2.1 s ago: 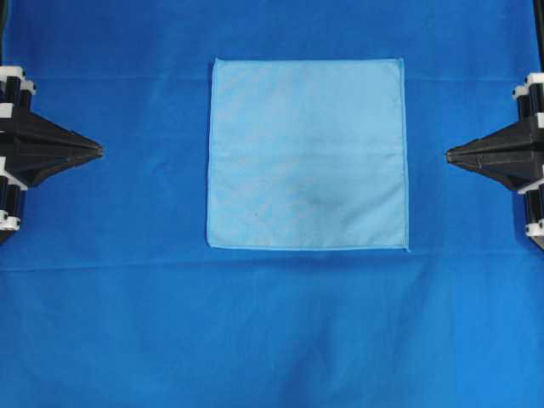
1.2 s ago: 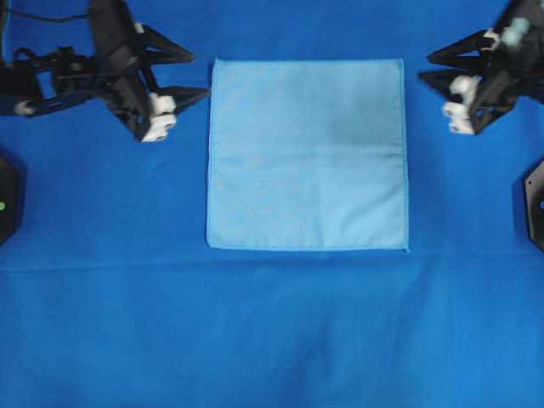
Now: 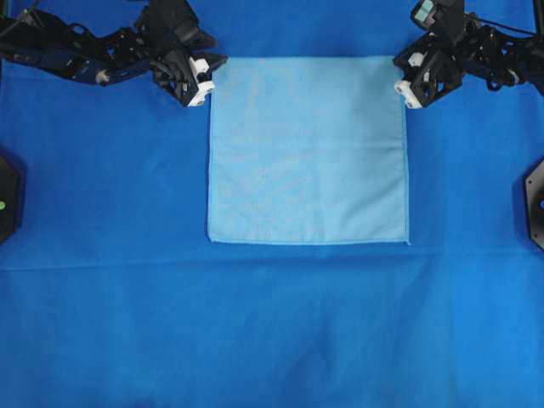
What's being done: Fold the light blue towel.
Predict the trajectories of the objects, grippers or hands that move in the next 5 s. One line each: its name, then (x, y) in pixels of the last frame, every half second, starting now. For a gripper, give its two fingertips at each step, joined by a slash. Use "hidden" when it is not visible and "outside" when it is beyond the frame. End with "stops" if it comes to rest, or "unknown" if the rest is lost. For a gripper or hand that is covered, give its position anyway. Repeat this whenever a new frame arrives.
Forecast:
light blue towel: (308, 150) (306, 144) (305, 149) (305, 177) (304, 190) (304, 192) (303, 194) (303, 195) (303, 195) (306, 191) (304, 182)
robot's left gripper: (211, 44)/(224, 64) (220, 43)/(223, 48) (221, 58)/(224, 64) (214, 149)/(215, 155) (216, 219)/(215, 226) (218, 219)/(218, 226) (220, 192)/(215, 234) (226, 145)/(226, 185) (222, 129)/(225, 166) (221, 141)/(222, 159) (216, 143)/(216, 150)
robot's right gripper: (394, 62)/(403, 52) (394, 55)/(404, 45) (396, 63)/(406, 53) (398, 145)/(406, 132) (398, 204)/(403, 191) (394, 219)/(399, 205) (388, 237)/(401, 193) (390, 171)/(410, 131) (386, 159)/(408, 122) (392, 147)/(400, 133) (392, 142)/(399, 130)

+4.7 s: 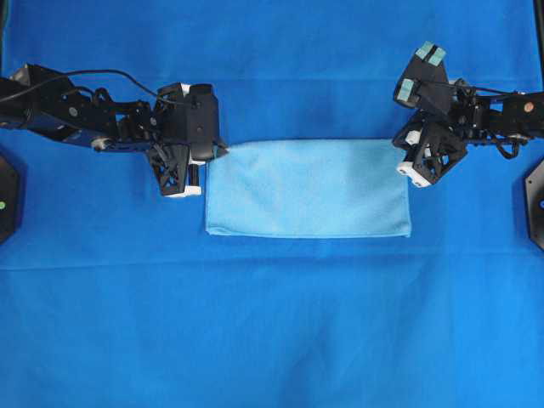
light blue towel: (308, 189) (302, 177) (303, 161) (312, 163) (322, 157) (328, 150) (359, 152) (393, 153) (343, 156) (328, 158) (318, 160)
robot's left gripper: (219, 147)/(219, 154) (214, 135)/(214, 142) (211, 137)/(211, 145) (223, 166)/(222, 175) (297, 241)/(295, 250) (331, 247)/(328, 256) (388, 249)/(386, 259) (413, 254)/(411, 262) (322, 247)/(320, 255) (297, 246)/(296, 254) (293, 226)/(283, 279)
robot's right gripper: (393, 146)/(400, 134) (395, 132)/(402, 119) (406, 134)/(412, 120) (400, 112)/(409, 99) (348, 47)/(357, 33) (314, 30)/(323, 15) (361, 36)/(370, 22) (383, 41)/(393, 27) (305, 51)/(312, 38) (288, 51)/(296, 37) (288, 64)/(313, 22)

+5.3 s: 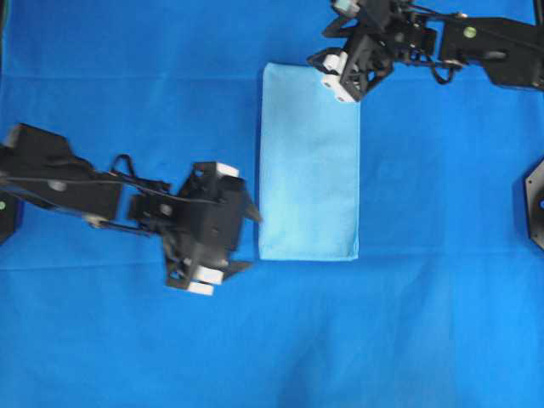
light blue towel: (309, 162) (309, 162) (309, 162) (309, 162) (309, 162) (309, 159) (308, 149) (308, 144) (309, 150) (308, 164) (305, 181)
robot's left gripper: (266, 218)/(255, 272) (208, 149)/(204, 208) (177, 116)/(179, 175) (207, 90)/(215, 146) (261, 51)/(278, 95) (268, 49)/(284, 82) (275, 62)/(277, 69) (277, 37)/(280, 44) (276, 60)/(278, 67) (262, 148)/(262, 156) (260, 204)/(259, 211)
robot's right gripper: (302, 67)/(327, 25) (349, 110)/(368, 60) (379, 124)/(394, 73) (379, 90)/(403, 47) (347, 79)/(373, 42) (340, 86)/(363, 53) (349, 77)/(358, 65) (356, 54)/(365, 41) (362, 63)/(371, 49) (362, 138)/(370, 122) (356, 196)/(363, 182)

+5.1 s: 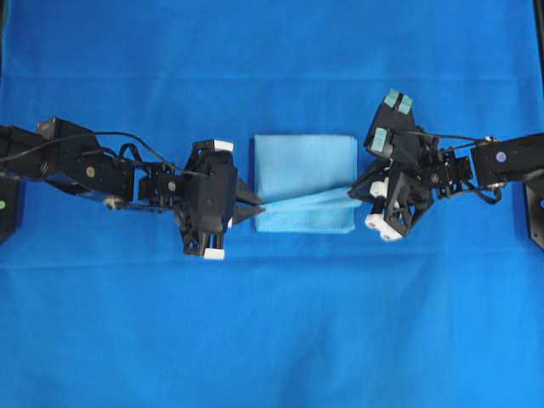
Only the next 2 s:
robot's left gripper: (260, 209)/(259, 216) (268, 202)/(265, 231) (264, 194)/(259, 231) (204, 164)/(198, 209) (91, 142)/(84, 191)
robot's right gripper: (355, 200)/(361, 186) (347, 212)/(361, 178) (341, 221)/(357, 178) (374, 193)/(388, 139) (457, 161)/(468, 102)

